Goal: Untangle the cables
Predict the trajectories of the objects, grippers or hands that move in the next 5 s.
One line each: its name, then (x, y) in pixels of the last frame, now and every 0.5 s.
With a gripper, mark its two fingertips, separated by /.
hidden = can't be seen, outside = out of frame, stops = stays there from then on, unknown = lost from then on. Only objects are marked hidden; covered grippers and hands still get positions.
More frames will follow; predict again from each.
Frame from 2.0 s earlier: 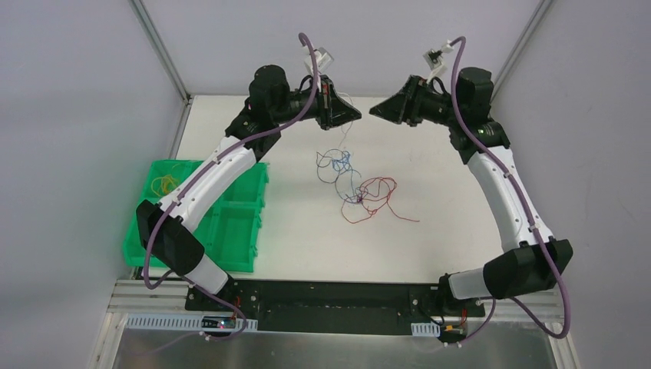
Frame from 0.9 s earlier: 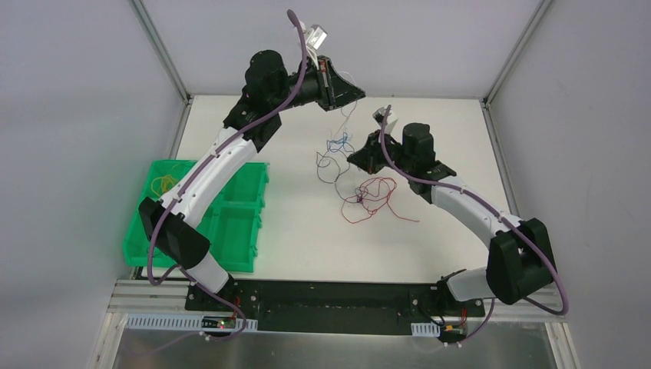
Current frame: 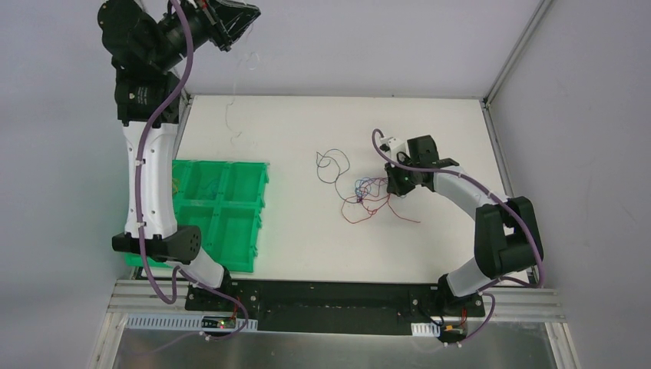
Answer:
white cable: (239, 87) (219, 132) (222, 118) (224, 118) (228, 101) (227, 129) (226, 154) (225, 158) (197, 163) (176, 151) (195, 142)
robot's left gripper: (258, 6)/(259, 6) outside (204, 11)/(205, 12) (226, 47)/(227, 48) (209, 16)/(210, 16) (217, 44)/(218, 44) (212, 70)/(213, 71) (184, 64)/(185, 64) (148, 26)/(150, 27) (150, 23)/(152, 24) (159, 10)/(161, 10)

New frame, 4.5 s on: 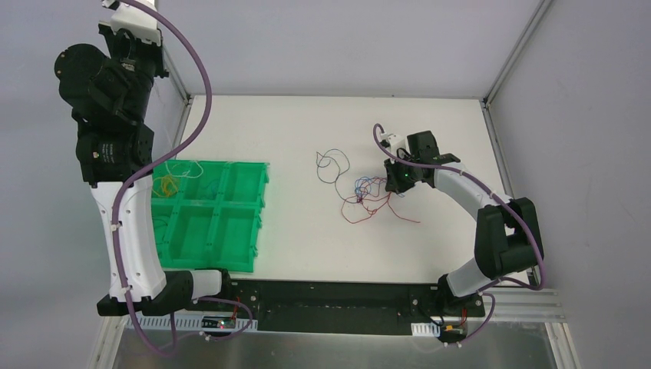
white cable: (176, 151) (194, 142) (214, 157) (226, 162) (235, 163) (237, 172) (240, 181) (241, 187) (243, 187) stops
robot's left gripper: (150, 23)/(152, 24) (159, 10)/(160, 10) (197, 50)/(198, 50) (237, 102)/(238, 102) (278, 83)/(279, 83) (266, 123)/(266, 122) (236, 145)/(237, 145) (251, 178)/(251, 178) (245, 160)/(246, 160) (251, 167)/(252, 167) (220, 140)/(232, 141)

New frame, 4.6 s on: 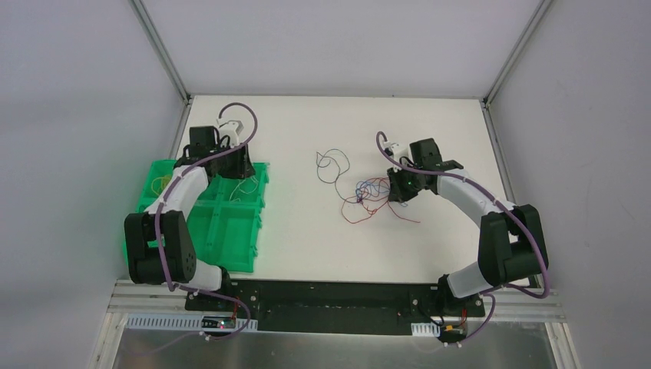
robot's left gripper: (244, 170)/(254, 171) (214, 143)/(226, 142) (222, 163)/(230, 160) (234, 154)/(235, 154) (246, 186)/(246, 186) (239, 195)/(250, 196) (241, 156)/(252, 170) (248, 149)/(253, 164) (251, 160)/(251, 160) (251, 179)/(252, 180) (242, 175)/(255, 181)

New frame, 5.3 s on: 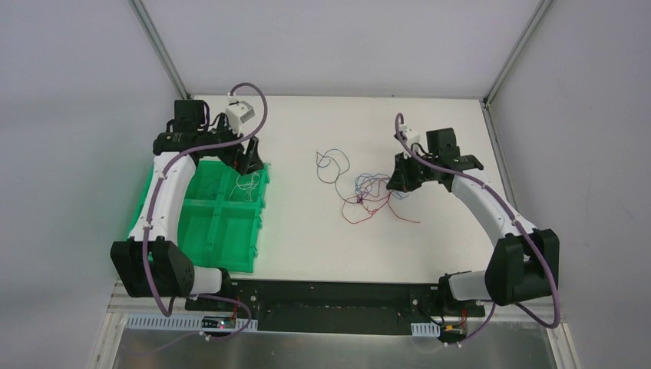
blue cable: (376, 187) (349, 169) (335, 180) (304, 166) (209, 155) (198, 182) (205, 186) (207, 188) hidden hidden hidden
robot's left gripper: (246, 148)/(266, 165) (328, 134)/(337, 162) (342, 159)/(350, 174) (311, 159)/(312, 160) (205, 155)/(206, 155) (196, 178)/(197, 178) (205, 181)/(210, 181) (192, 144)/(217, 146) (323, 170)/(335, 174) (342, 198)/(353, 198) (352, 202)/(353, 202)
robot's right gripper: (388, 186)/(388, 186) (368, 171)/(368, 171) (349, 177)/(349, 177) (335, 177)/(338, 172) (344, 181)/(360, 167) (358, 180)/(376, 168) (367, 183)/(386, 173) (384, 191)/(399, 186) (375, 195)/(383, 195) (362, 193)/(371, 194) (362, 194)/(362, 194)

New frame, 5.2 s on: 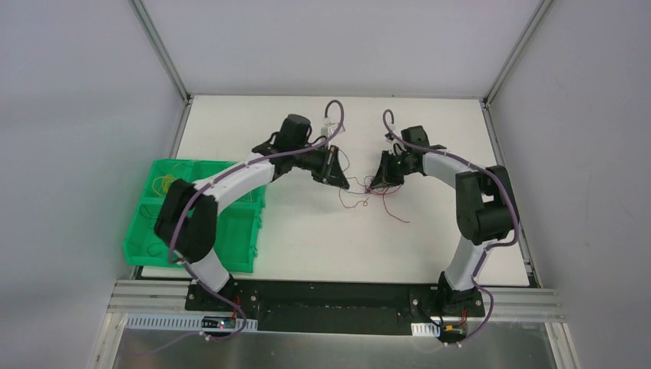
red cable: (373, 196) (361, 153) (320, 107) (305, 102) (308, 126) (326, 169) (339, 193) (342, 201) (340, 199) (336, 201) (334, 204)
dark purple cable: (344, 172) (349, 167) (365, 166) (380, 164) (395, 162) (404, 164) (403, 177) (401, 185) (393, 182) (380, 190) (375, 197)
robot's left gripper: (350, 185)/(350, 185) (318, 99)/(318, 99) outside outside outside (291, 114)/(292, 114) (302, 165)/(312, 179) (294, 141)/(312, 161) (304, 147)/(317, 158) (346, 170)/(348, 181) (353, 177)/(356, 186)
robot's right gripper: (371, 186)/(371, 186) (393, 176)/(393, 176) (411, 172)/(411, 172) (429, 167)/(429, 167) (440, 172)/(440, 172) (433, 179)/(433, 179) (414, 194)/(425, 192) (389, 193)/(392, 192) (382, 177)/(382, 177) (366, 187)/(366, 187) (360, 192)/(360, 192)

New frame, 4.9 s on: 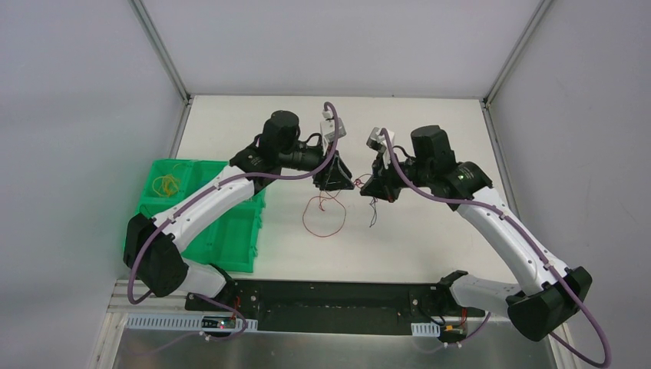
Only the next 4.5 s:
red cable: (334, 204) (335, 203) (336, 202) (337, 198) (339, 201) (340, 203) (341, 204) (348, 204) (361, 203) (363, 195)
dark purple cable: (375, 197) (375, 197) (373, 196) (366, 193) (379, 195) (382, 196) (380, 196) (381, 200) (383, 207) (387, 189)
robot's left gripper: (353, 176)/(356, 185) (355, 181)/(356, 185) (354, 181)/(354, 182) (347, 165)/(347, 166) (332, 147)/(337, 157) (361, 168)/(365, 177) (364, 175)/(366, 181) (362, 174)/(362, 174) (339, 116)/(340, 117) (336, 157)/(342, 172)
robot's right gripper: (361, 192)/(361, 192) (358, 192)/(358, 192) (361, 194)/(361, 194) (377, 184)/(377, 184) (390, 185)/(390, 185) (376, 185)/(376, 185) (376, 185)/(376, 185) (394, 177)/(394, 177) (414, 194)/(414, 194) (398, 159)/(398, 159)

